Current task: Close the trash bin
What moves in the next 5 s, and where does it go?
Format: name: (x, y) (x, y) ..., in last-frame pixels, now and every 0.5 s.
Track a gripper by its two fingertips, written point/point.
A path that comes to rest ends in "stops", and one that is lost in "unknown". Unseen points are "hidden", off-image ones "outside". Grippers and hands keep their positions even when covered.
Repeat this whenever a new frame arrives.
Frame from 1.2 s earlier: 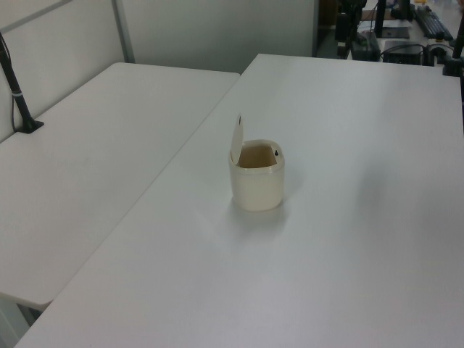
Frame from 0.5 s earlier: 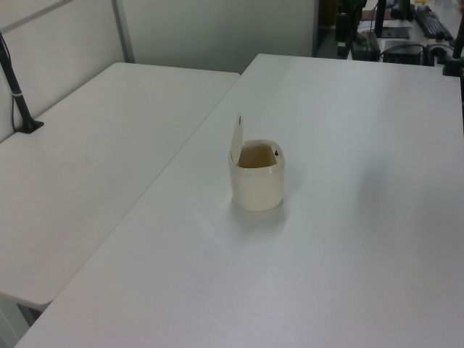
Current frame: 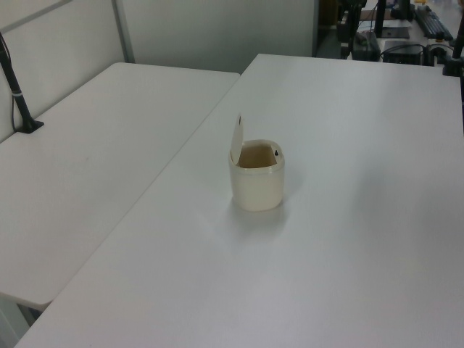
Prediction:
cream trash bin lid: (237, 140) (237, 140) (237, 140) (237, 140) (237, 140) (240, 140) (249, 145) (255, 152) stops
gripper: (348, 51)/(345, 56) (320, 57)/(319, 58) (266, 77)/(265, 79) (236, 100)/(236, 101) (226, 112)/(226, 113) (234, 119)/(234, 121) (255, 132)/(256, 134) (266, 146)/(267, 147) (267, 153)/(268, 154) (282, 116)/(282, 118) (328, 65)/(328, 66)

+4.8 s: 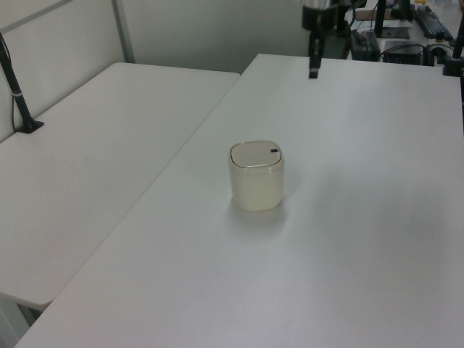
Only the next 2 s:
gripper: (313, 78)/(313, 79) (342, 50)/(341, 52) (340, 57)/(338, 61) (343, 51)/(338, 62) (345, 46)/(337, 61)

